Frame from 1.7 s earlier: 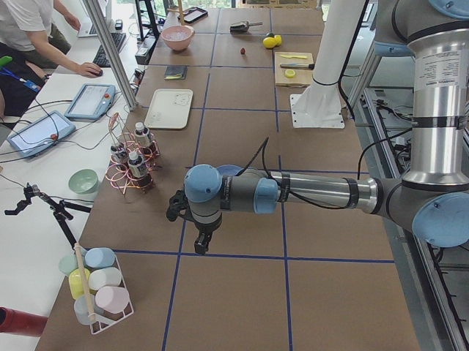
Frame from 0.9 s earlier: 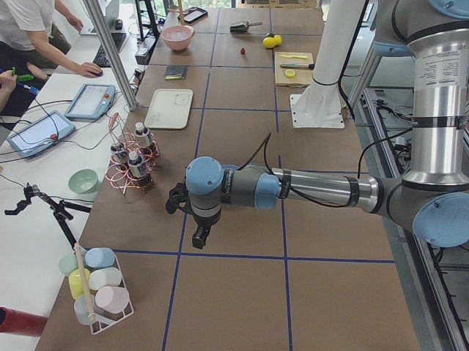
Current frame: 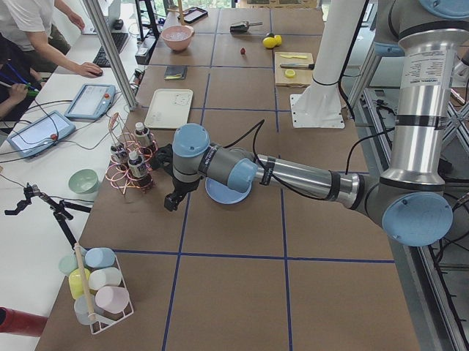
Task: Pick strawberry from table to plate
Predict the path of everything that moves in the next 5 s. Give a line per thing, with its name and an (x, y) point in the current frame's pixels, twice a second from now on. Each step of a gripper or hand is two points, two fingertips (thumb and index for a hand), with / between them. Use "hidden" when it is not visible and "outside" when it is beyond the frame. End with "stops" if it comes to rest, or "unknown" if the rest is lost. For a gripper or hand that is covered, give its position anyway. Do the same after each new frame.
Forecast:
blue plate: (228, 184) (228, 184) (228, 184) (228, 184) (228, 184) (227, 173) (226, 155) (227, 139) (231, 126) (236, 114) (239, 107)
hand (person in white shirt) on the left: (78, 27)/(83, 31) (76, 29)/(81, 34) (78, 33)/(83, 38) (89, 44)/(97, 46) stops
robot's left gripper: (175, 209)/(193, 190) (167, 202)/(187, 186) (188, 200)/(205, 184) (210, 207)/(218, 192) (223, 210)/(226, 198) (226, 207)/(228, 198) (226, 190)/(227, 189) (218, 147)/(218, 146) (227, 119)/(227, 118) (235, 118)/(235, 117) (236, 120)/(236, 119)

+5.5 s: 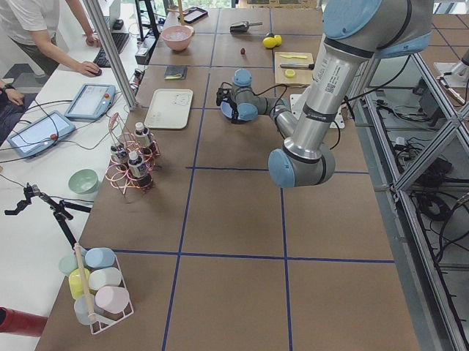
robot's left gripper: (233, 122)/(235, 113) (203, 130)/(211, 117) (161, 162)/(175, 147) (171, 225)/(184, 203) (202, 250)/(212, 224) (206, 247)/(215, 222) stops
robot's right gripper: (238, 5)/(237, 0) (236, 3)/outside (236, 4)/(233, 0) (237, 5)/(234, 2) (237, 8)/(234, 5) (236, 24)/(234, 19) (238, 43)/(237, 37) (240, 50)/(240, 43) (241, 53)/(240, 46) stops

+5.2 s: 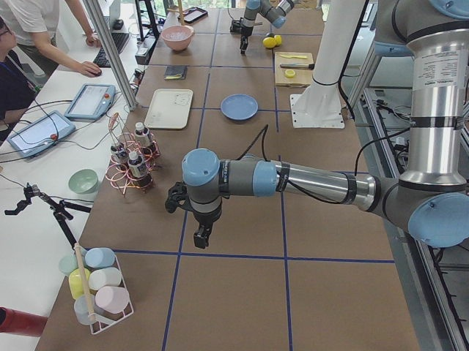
red strawberry: (243, 51) (238, 55) (234, 64) (234, 84) (234, 104) (237, 107) stops
robot's right gripper: (242, 54)/(241, 50) (241, 54)/(241, 51) (230, 64)/(230, 61) (227, 86)/(227, 82) (229, 106)/(230, 102) (233, 109)/(234, 105) (233, 109)/(234, 102) (215, 78)/(215, 68) (215, 31)/(212, 23) (232, 11)/(230, 3) (238, 8)/(237, 1)

